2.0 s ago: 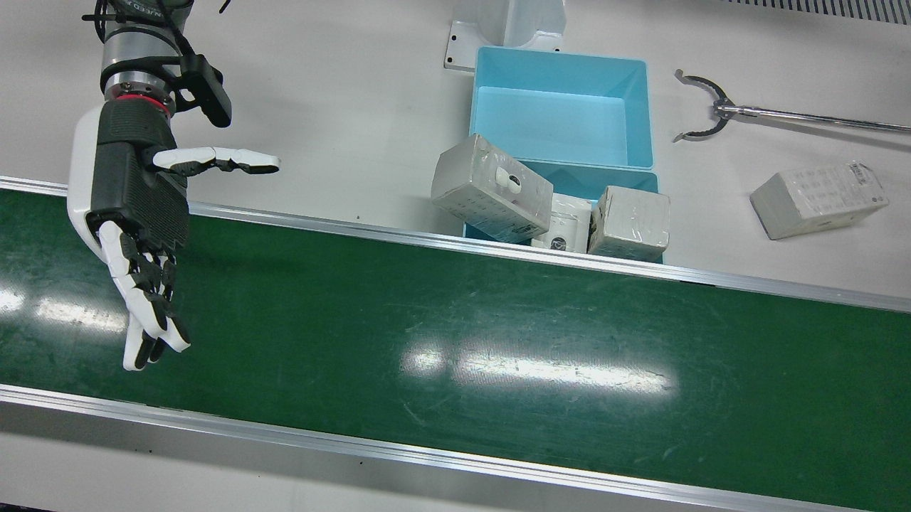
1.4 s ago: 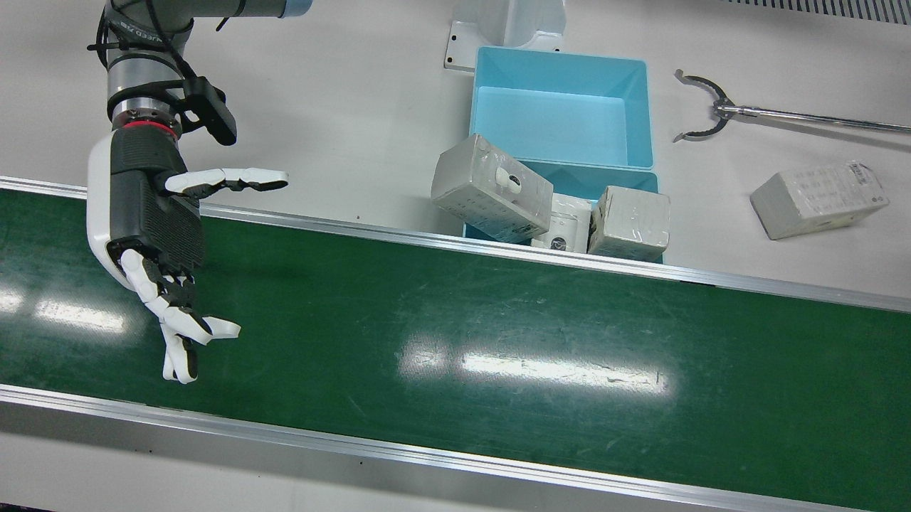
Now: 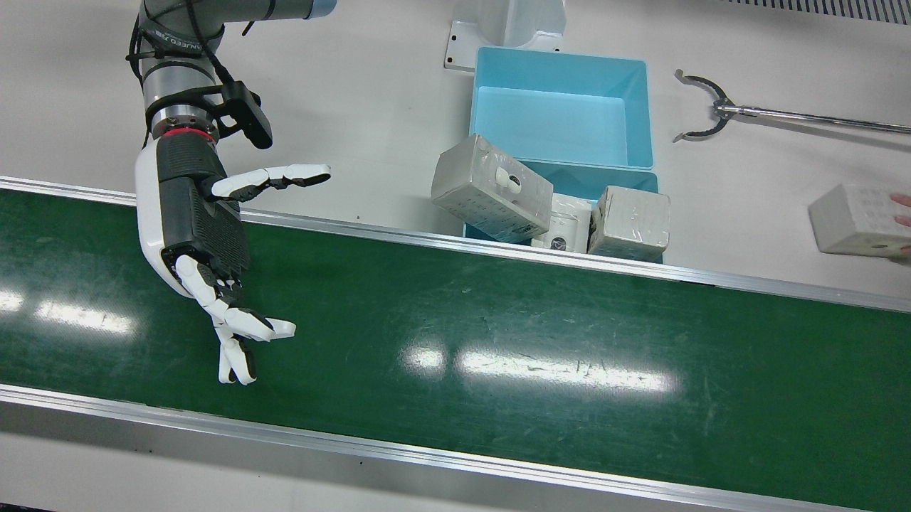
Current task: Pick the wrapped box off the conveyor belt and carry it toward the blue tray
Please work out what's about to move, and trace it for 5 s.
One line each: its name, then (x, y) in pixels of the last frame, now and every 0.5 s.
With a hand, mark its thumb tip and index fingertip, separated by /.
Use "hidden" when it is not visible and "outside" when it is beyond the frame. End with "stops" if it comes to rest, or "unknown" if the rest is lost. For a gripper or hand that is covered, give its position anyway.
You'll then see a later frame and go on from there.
plastic-wrapped white box: (877, 222) hidden hidden hidden hidden (903, 380) (894, 370) (885, 361) (862, 355) (832, 349) (801, 344)
white and black five-fingered robot hand: (329, 172)/(270, 336) (331, 173)/(274, 335) (335, 174)/(279, 336) (341, 175)/(285, 341) (346, 176)/(292, 346) (354, 179)/(302, 351) (367, 189)/(320, 355) (379, 199)/(337, 359) (396, 204)/(361, 360) (416, 206)/(386, 361) (436, 209)/(412, 361)

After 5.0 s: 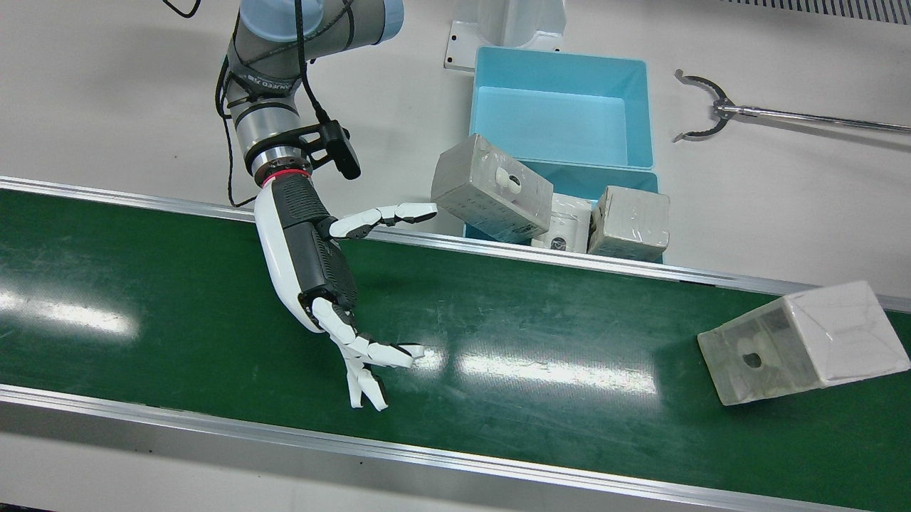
plastic-wrapped white box: (803, 344) (763, 338) (721, 332) (678, 326) (642, 321) (605, 316) (572, 308) (572, 275) (576, 236) (585, 192) (594, 147)
white and black five-fingered robot hand: (436, 209)/(411, 361) (455, 205)/(435, 353) (466, 207)/(447, 351) (463, 220)/(440, 358) (503, 231)/(489, 373) (546, 243)/(540, 389) (584, 250)/(587, 396) (578, 218)/(591, 335) (581, 178)/(597, 288) (595, 131)/(605, 255) (608, 83)/(613, 223)

